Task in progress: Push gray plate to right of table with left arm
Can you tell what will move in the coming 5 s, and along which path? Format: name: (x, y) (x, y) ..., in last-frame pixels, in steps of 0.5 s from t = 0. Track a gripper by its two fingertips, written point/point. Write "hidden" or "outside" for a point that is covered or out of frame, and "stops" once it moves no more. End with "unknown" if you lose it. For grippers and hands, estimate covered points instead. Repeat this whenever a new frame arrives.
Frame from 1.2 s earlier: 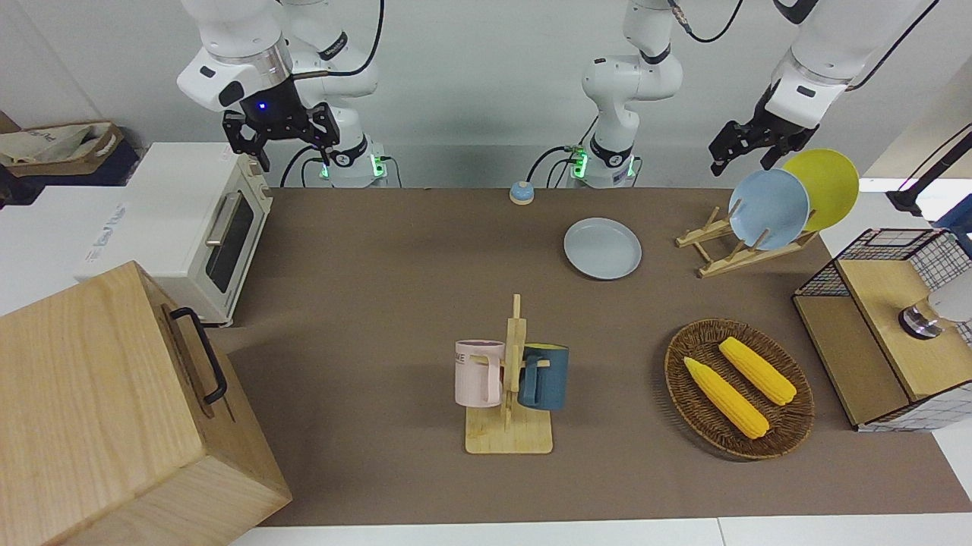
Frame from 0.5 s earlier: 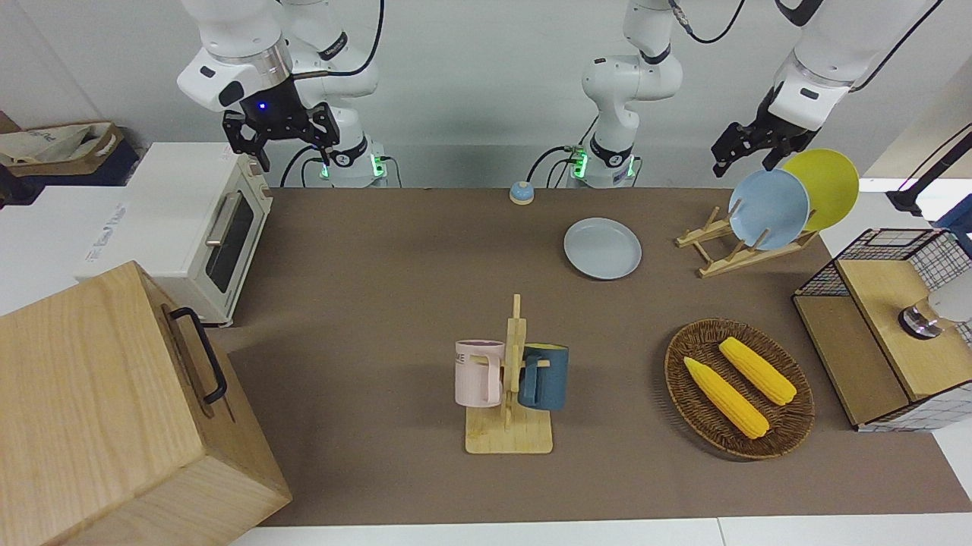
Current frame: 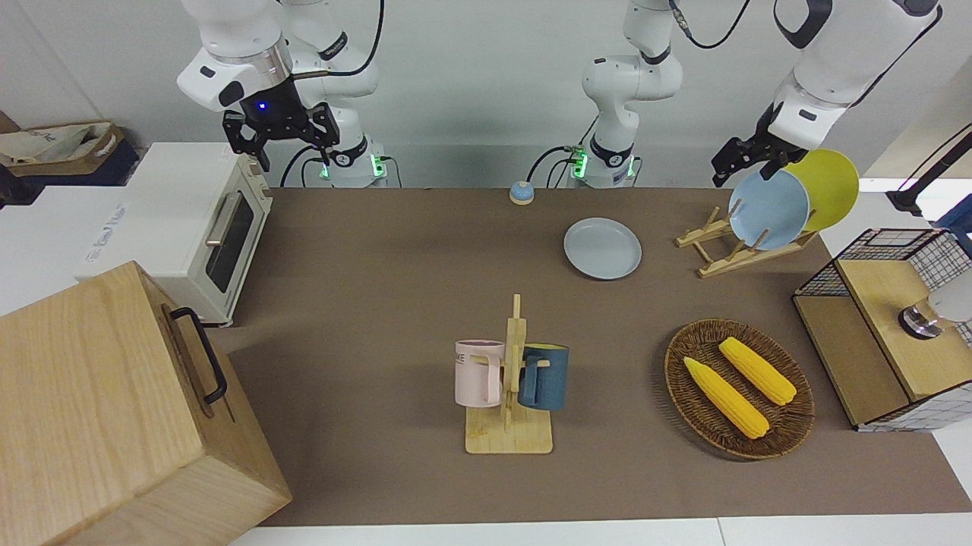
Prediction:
gray plate: (603, 249) (603, 249) (603, 249) (603, 249) (603, 249) (603, 249) (604, 254) (604, 259) (603, 261) (587, 267) (540, 274)
robot's left gripper: (718, 183)/(762, 176) (697, 201)/(737, 195) (668, 219)/(706, 214) (643, 240)/(679, 235) (626, 253)/(661, 249) (625, 261)/(651, 257) (637, 260)/(642, 259) (638, 260)/(640, 259) (638, 260)/(640, 259) (623, 262)/(624, 262) (577, 266)/(579, 266)

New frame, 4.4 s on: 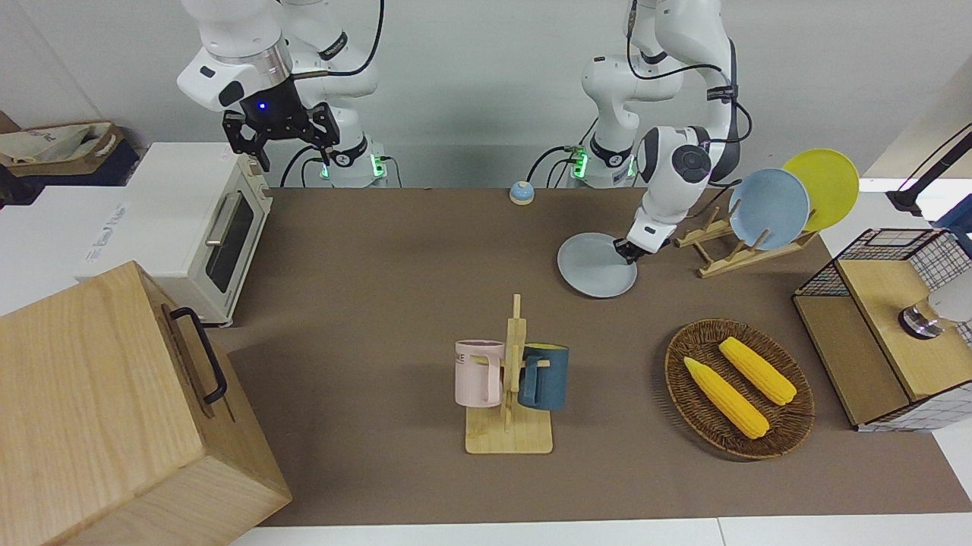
gray plate: (597, 265) (550, 273) (503, 278) (461, 271) (444, 270) stops
robot's left gripper: (629, 261)/(631, 261) (588, 266)/(590, 265) (535, 267)/(536, 266) (490, 257)/(491, 256) (473, 257)/(481, 253) (460, 260)/(491, 244) (480, 253)/(515, 238) (552, 235)/(592, 221) (627, 228)/(672, 221) (656, 219)/(703, 214) (671, 215)/(719, 211)

